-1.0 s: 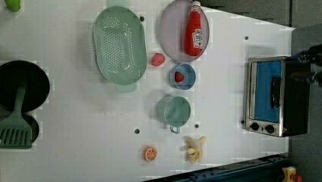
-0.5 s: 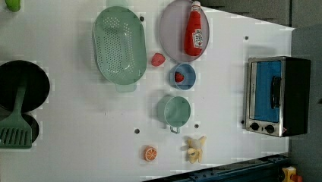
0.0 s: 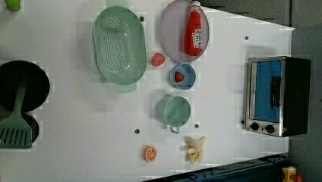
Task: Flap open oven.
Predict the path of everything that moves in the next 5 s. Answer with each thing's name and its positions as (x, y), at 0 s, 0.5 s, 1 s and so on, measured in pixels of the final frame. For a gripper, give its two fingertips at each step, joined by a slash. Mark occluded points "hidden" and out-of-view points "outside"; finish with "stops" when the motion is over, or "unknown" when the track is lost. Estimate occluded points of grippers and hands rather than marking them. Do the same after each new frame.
blue oven door with black handle: (267, 92) (267, 92) (267, 92) (267, 92) (267, 92) (266, 92) (265, 92) (263, 92) (253, 91) (245, 91) (241, 91)
robot gripper: outside outside outside (300, 97)/(301, 99) (281, 97)/(282, 99) (274, 95)/(274, 97) (269, 93)/(269, 95) (264, 91)/(264, 93) (243, 90)/(243, 93) (231, 91)/(232, 94) (226, 90)/(227, 93)

